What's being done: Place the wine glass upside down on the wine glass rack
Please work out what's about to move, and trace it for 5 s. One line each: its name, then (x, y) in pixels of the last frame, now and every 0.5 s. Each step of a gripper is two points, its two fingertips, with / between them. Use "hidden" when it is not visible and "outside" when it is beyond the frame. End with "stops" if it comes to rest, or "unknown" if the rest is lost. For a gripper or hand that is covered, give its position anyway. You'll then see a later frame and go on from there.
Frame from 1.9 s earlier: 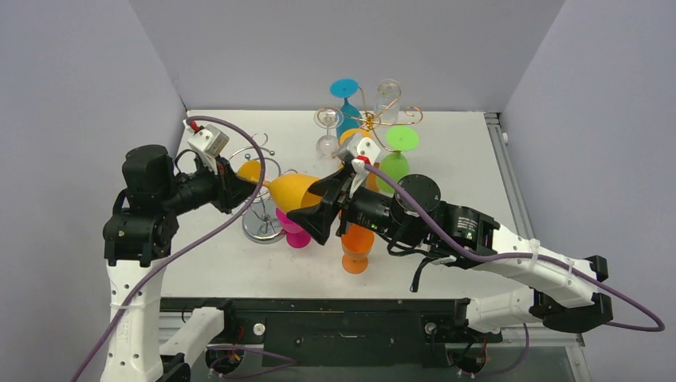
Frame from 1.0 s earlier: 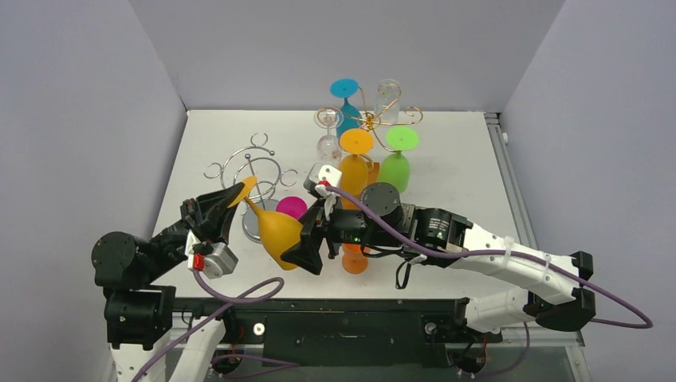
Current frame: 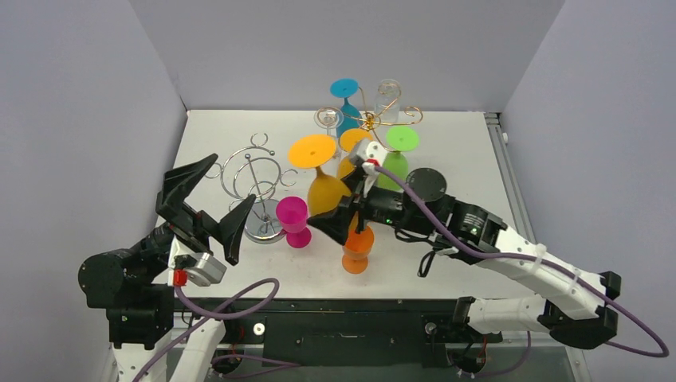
yellow-orange plastic wine glass: (326, 188) (453, 124) (444, 126) (433, 127) (419, 125) (410, 131) (409, 140) (413, 142) stops
robot's right gripper: (308, 218)/(324, 190) (429, 134)/(458, 130) (432, 139)/(458, 136) (417, 138)/(441, 132) (403, 137)/(424, 128) (394, 146)/(414, 134) (393, 154)/(412, 141) stops

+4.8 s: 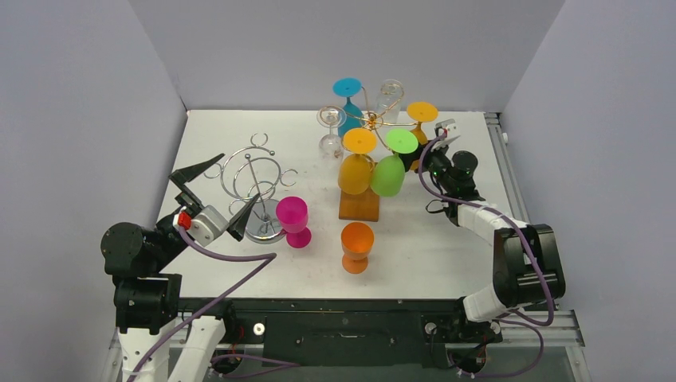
pink plastic wine glass: (294, 221) (294, 221) (294, 221) (294, 221) (294, 221) (294, 221) (294, 221) (294, 221) (298, 215) (303, 208) (295, 204)
robot's left gripper: (226, 153)/(259, 190) (228, 155)/(261, 192) (228, 156)/(261, 193) (227, 162)/(260, 193) (219, 173)/(255, 190) (194, 175)/(234, 182) (186, 179)/(228, 182) (184, 176)/(225, 175) (179, 176)/(221, 174) (207, 189)/(244, 198) (232, 200)/(260, 214)
robot's right gripper: (395, 149)/(417, 142) (388, 160)/(410, 153) (386, 192)/(407, 189) (399, 209)/(422, 212) (353, 250)/(381, 238) (282, 232)/(302, 214) (278, 241)/(292, 223) (281, 230)/(291, 215) (290, 234)/(292, 231) (296, 221)/(298, 218) (288, 217)/(291, 215)

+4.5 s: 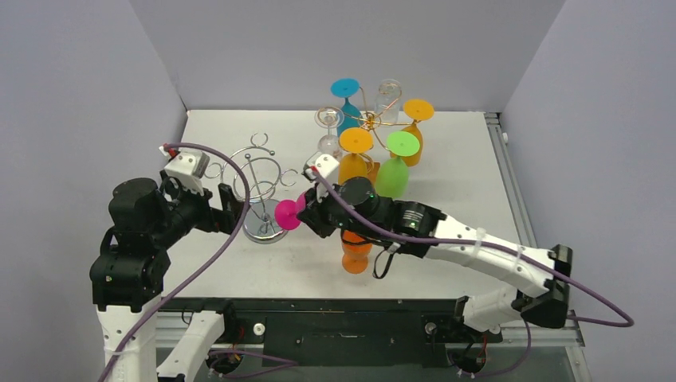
pink plastic wine glass: (303, 208) (294, 203) (285, 198) (233, 189) (179, 180) (178, 174) (196, 181) (208, 185) stops
robot's left gripper: (213, 192)/(248, 203) (234, 200)/(260, 214) (250, 205)/(258, 210) (208, 174)/(210, 175) (159, 163)/(160, 164) (174, 150)/(174, 151) (187, 155)/(187, 156) (197, 162)/(198, 163) (201, 161)/(202, 162) (204, 161)/(204, 163) (203, 154)/(204, 156)
robot's right gripper: (297, 217)/(299, 214) (288, 216)/(290, 213) (279, 214)/(281, 211) (273, 234)/(295, 209) (304, 229)/(325, 207) (320, 225)/(342, 206) (325, 219)/(346, 203) (325, 218)/(347, 202) (323, 218)/(345, 203) (323, 220)/(343, 206) (319, 221)/(340, 207)

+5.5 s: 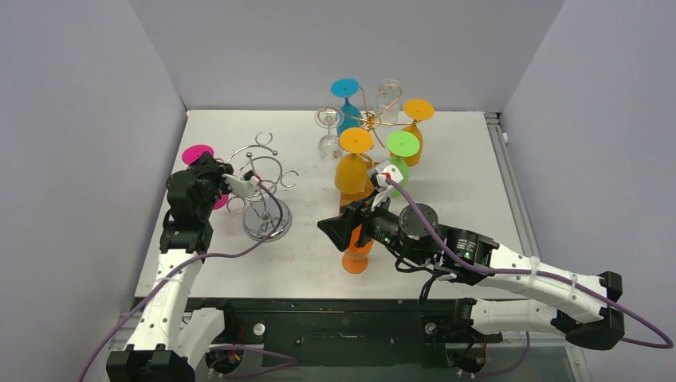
pink plastic wine glass: (209, 181) (212, 184) (209, 180) (217, 186) (222, 190) (221, 189) (214, 190) (206, 183) (213, 177) (221, 182) (221, 189)
robot's left gripper: (208, 152)/(209, 154) (212, 152)/(213, 153) (211, 147)/(212, 149) (221, 152)/(222, 154) (223, 153)/(224, 156) (223, 148)/(224, 151) (220, 155)/(220, 156) (201, 151)/(201, 152) (215, 140)/(216, 141) (224, 144)/(225, 145) (227, 159)/(229, 163)
robot's right gripper: (319, 221)/(339, 207) (319, 226)/(339, 212) (319, 226)/(339, 214) (321, 228)/(340, 215) (324, 230)/(343, 218) (326, 233)/(345, 221) (331, 226)/(351, 214) (335, 222)/(354, 212) (340, 219)/(359, 209) stops

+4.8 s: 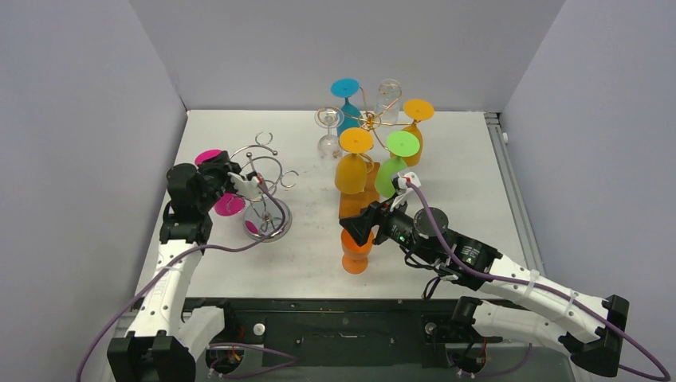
pink plastic wine glass: (223, 187) (218, 192) (203, 197) (193, 201) (192, 200) (197, 195) (201, 193) (200, 194) (197, 196) stops
robot's left gripper: (227, 152)/(228, 154) (221, 148)/(232, 172) (209, 151)/(230, 182) (159, 164)/(200, 170) (161, 193)/(184, 175) (173, 193)/(190, 176) (187, 186)/(211, 173) (191, 178)/(219, 172) (191, 183)/(221, 181) (187, 186)/(215, 185) (182, 189)/(214, 188)
robot's right gripper: (341, 219)/(360, 210) (341, 219)/(360, 210) (341, 225)/(361, 212) (335, 245)/(357, 229) (323, 246)/(345, 228) (310, 248)/(331, 230) (308, 243)/(329, 226) (307, 242)/(327, 226) (305, 241)/(324, 226) (296, 236)/(315, 221) (291, 237)/(310, 221)

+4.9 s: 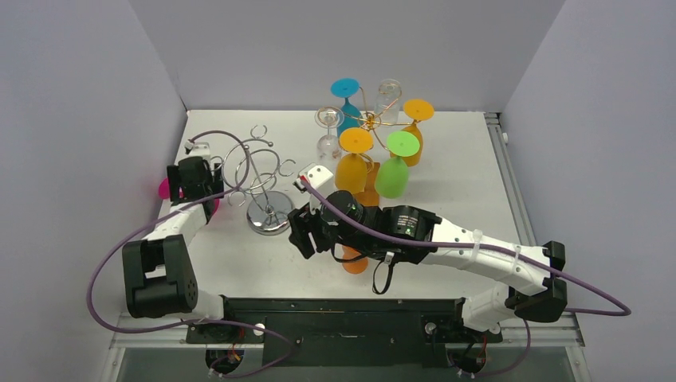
robot's left gripper: (179, 189)/(209, 187) (186, 182)/(219, 179) (170, 196)/(201, 187) (163, 196)/(182, 175) (173, 204)/(190, 182) (174, 205)/(198, 190) (168, 185)/(201, 185) (178, 196)/(209, 205) (190, 198)/(218, 209) (189, 198)/(214, 209) (197, 193)/(220, 208)
robot's right gripper: (291, 238)/(310, 222) (291, 236)/(310, 220) (292, 237)/(311, 221) (290, 239)/(308, 223) (288, 237)/(306, 222) (289, 235)/(307, 220) (301, 244)/(318, 230) (324, 234)/(341, 222) (333, 229)/(350, 218) (333, 228)/(349, 217) (329, 230)/(345, 220)

